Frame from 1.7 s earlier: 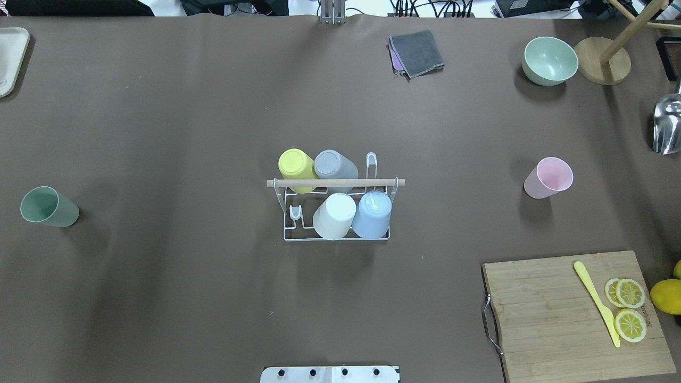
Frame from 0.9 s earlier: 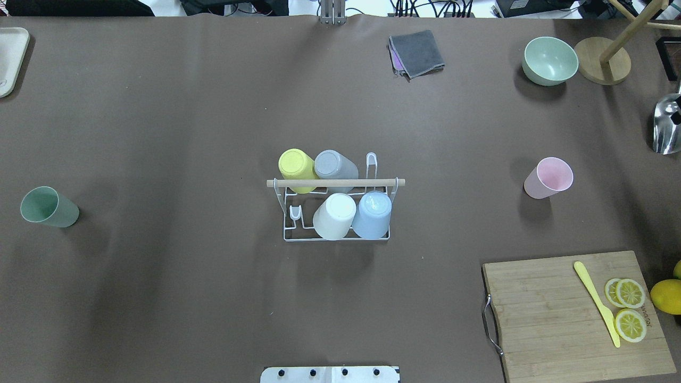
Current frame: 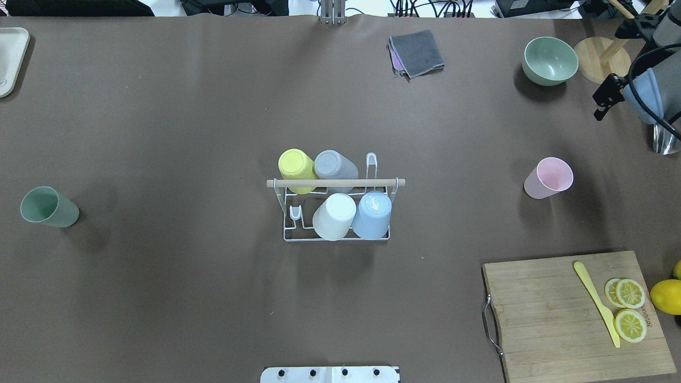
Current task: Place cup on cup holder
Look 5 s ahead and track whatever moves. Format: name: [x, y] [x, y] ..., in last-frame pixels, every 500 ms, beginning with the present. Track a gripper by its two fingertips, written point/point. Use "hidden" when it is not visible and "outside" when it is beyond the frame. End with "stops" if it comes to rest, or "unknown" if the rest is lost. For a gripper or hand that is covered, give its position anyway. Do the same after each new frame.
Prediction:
robot's left gripper: outside outside outside outside outside/[30, 115] [11, 158]/[56, 153] [5, 180]/[51, 176] [7, 184]/[53, 180] [18, 191]/[63, 186] [22, 210]/[65, 206] [34, 219]/[66, 216]
robot's right gripper: [597, 119]/[637, 116] [555, 131]/[593, 127] [540, 149]/[577, 146] [524, 157]/[560, 153] [524, 162]/[560, 158] [520, 160]/[555, 158] [521, 164]/[557, 163] [521, 174]/[557, 172] [521, 181]/[557, 179] [523, 185]/[559, 183] [524, 189]/[557, 188]

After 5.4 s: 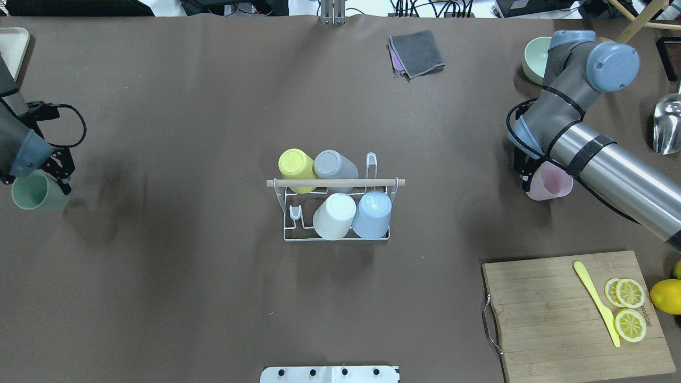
green cup: [39, 191] [22, 133] [22, 81] [24, 29] [68, 17] [143, 34] [218, 51] [250, 85] [264, 126] [278, 168] [288, 177]
pink cup: [549, 181] [553, 164] [535, 144] [514, 124] [509, 108] [518, 96] [527, 83] [507, 89] [474, 102] [442, 115] [416, 120]
robot's left gripper: [24, 199]/[56, 195] [3, 136]/[33, 131] [0, 78]/[30, 72] [14, 25]/[40, 16] outside outside outside/[231, 2] [250, 96]/[278, 106] [255, 152]/[283, 162] [263, 158]/[292, 167] [274, 162]/[303, 171]
robot's right gripper: [526, 191]/[552, 191] [528, 177]/[553, 176] [512, 153]/[528, 151] [489, 128]/[492, 126] [497, 106]/[483, 99] [521, 97]/[497, 80] [533, 92]/[510, 67] [506, 110]/[485, 80] [473, 133]/[457, 99] [447, 136]/[434, 101] [419, 139]/[406, 104]

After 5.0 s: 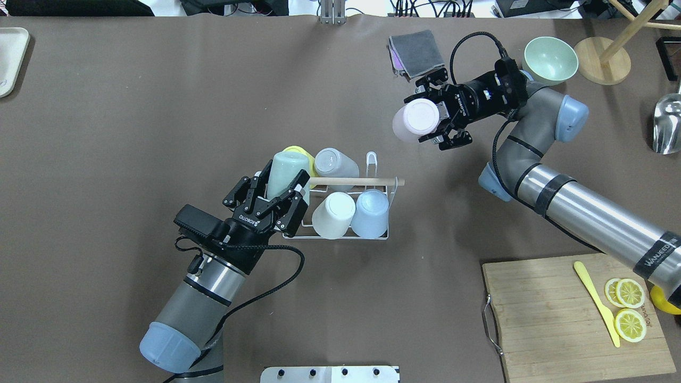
green cup: [288, 177] [289, 179] [288, 181] [294, 213] stops
pink cup: [416, 120] [393, 128] [381, 133] [374, 141] [372, 149] [371, 160] [371, 169] stops
robot's left gripper: [274, 162]/[303, 171] [276, 164]/[305, 174] [275, 165]/[304, 175] [265, 164]/[306, 178] [238, 119]/[282, 132] [162, 21]/[215, 30] outside [37, 12]/[87, 22] outside/[44, 68] outside outside
robot's right gripper: [419, 139]/[406, 104] [396, 147]/[382, 112] [384, 151]/[370, 117] [377, 160]/[362, 126] [373, 168]/[358, 135] [379, 171]/[359, 126] [384, 138]/[364, 91] [428, 84]/[395, 57] [454, 12]/[420, 29] [426, 46]/[421, 76] [421, 92]/[435, 121]

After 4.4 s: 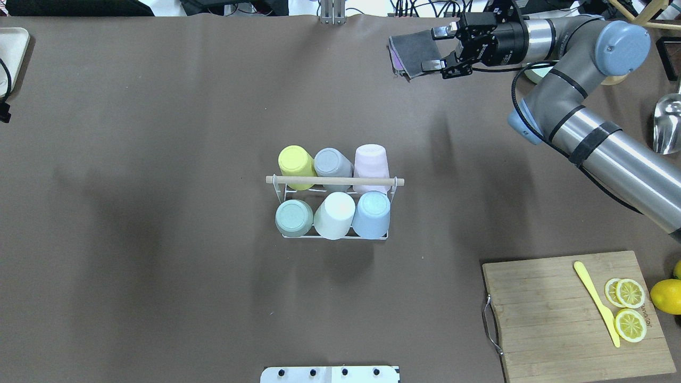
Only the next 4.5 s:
robot's right gripper: [429, 38]/[420, 68] [419, 84]/[431, 114] [458, 146]/[481, 165] [534, 185]/[553, 188] [586, 208]/[597, 197] [627, 220]/[641, 207] [670, 202]/outside outside outside outside

